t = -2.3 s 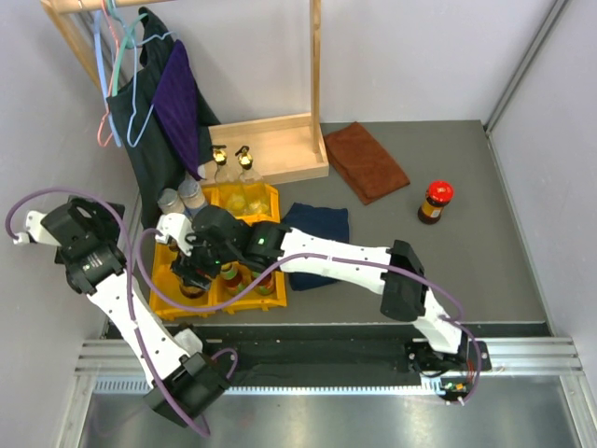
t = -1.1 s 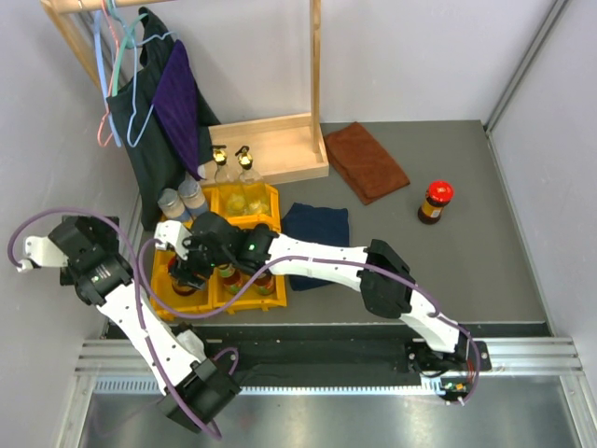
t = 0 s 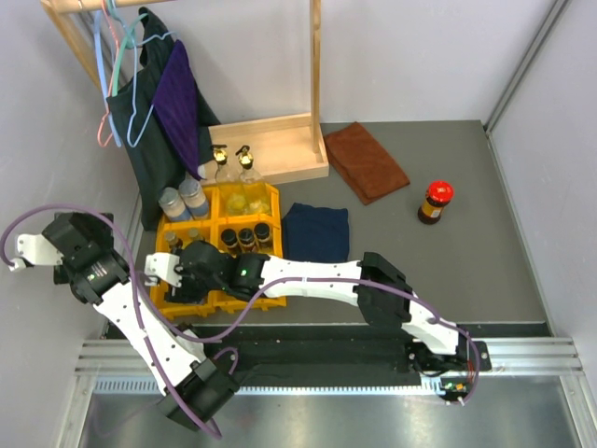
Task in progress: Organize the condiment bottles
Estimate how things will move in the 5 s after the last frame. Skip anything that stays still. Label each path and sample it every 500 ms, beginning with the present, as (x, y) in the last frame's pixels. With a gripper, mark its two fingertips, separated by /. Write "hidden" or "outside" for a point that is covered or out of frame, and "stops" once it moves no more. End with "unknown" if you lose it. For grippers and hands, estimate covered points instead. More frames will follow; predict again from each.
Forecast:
robot's left gripper: (98, 257)/(99, 219) (96, 254)/(97, 217) (96, 254)/(97, 217) (92, 246)/(93, 208) (84, 240)/(86, 199) (94, 234)/(99, 195) (129, 194)/(141, 168) (159, 164)/(174, 152) (243, 157)/(259, 158) (296, 179)/(322, 188) (307, 191)/(336, 200)
robot's right gripper: (180, 291)/(183, 266) (183, 292)/(185, 267) (185, 295)/(186, 267) (177, 278)/(182, 242) (175, 259)/(184, 220) (195, 242)/(209, 205) (287, 193)/(320, 167) (389, 200)/(429, 200) (414, 206)/(449, 219) (419, 203)/(449, 218) (424, 188)/(447, 200)

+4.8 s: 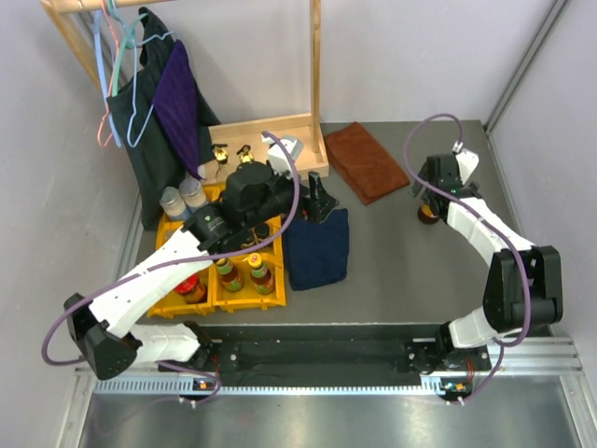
red-lidded dark sauce jar: (433, 203) (430, 201) (409, 224) (375, 251) (360, 267) (362, 267) (365, 265) (368, 264) hidden hidden hidden
robot's left gripper: (309, 190)/(337, 200) (303, 193)/(333, 201) (298, 205)/(327, 212) (309, 229)/(337, 240) (306, 253)/(333, 268) (323, 253)/(348, 272) (349, 253)/(374, 275) (356, 249)/(380, 268) (342, 252)/(362, 267) (282, 213)/(311, 221) (217, 206)/(248, 203)
robot's right gripper: (422, 191)/(451, 206) (425, 189)/(446, 199) (400, 213)/(423, 218) (365, 246)/(389, 243) (351, 262)/(375, 256) (359, 250)/(393, 246) (411, 234)/(446, 242) (419, 238)/(455, 247) (423, 242)/(459, 251) stops

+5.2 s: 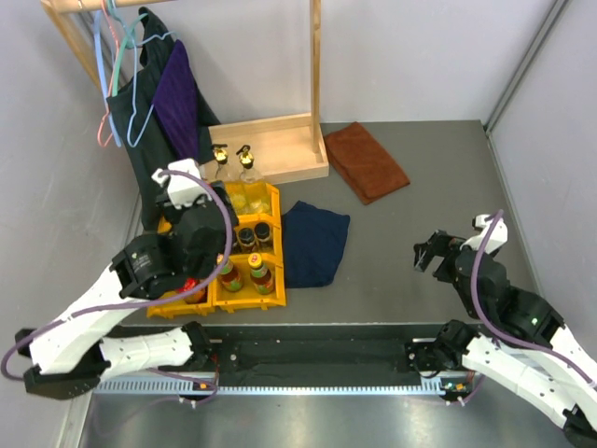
robot's left gripper: (192, 204)/(223, 196) (168, 221)/(195, 208) (131, 252)/(154, 230) (138, 266)/(157, 242) (147, 264)/(168, 244) (146, 269)/(166, 248) (142, 267)/(160, 245) (139, 281)/(152, 256) (143, 292)/(158, 268) (152, 295)/(166, 271) (154, 294)/(170, 265)

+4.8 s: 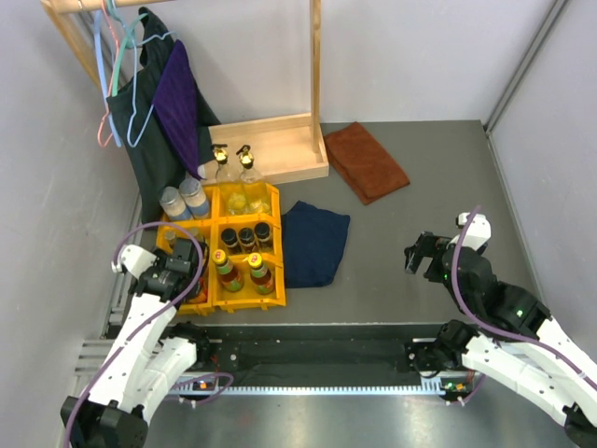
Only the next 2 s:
robot's left gripper: (156, 293)/(168, 269) (150, 286)/(168, 254) (149, 256)/(176, 229) (213, 209)/(246, 200) (272, 209)/(308, 211)
robot's right gripper: (408, 248)/(444, 253) (408, 248)/(444, 253) (406, 249)/(442, 253) (397, 251)/(433, 253) (395, 249)/(431, 252)

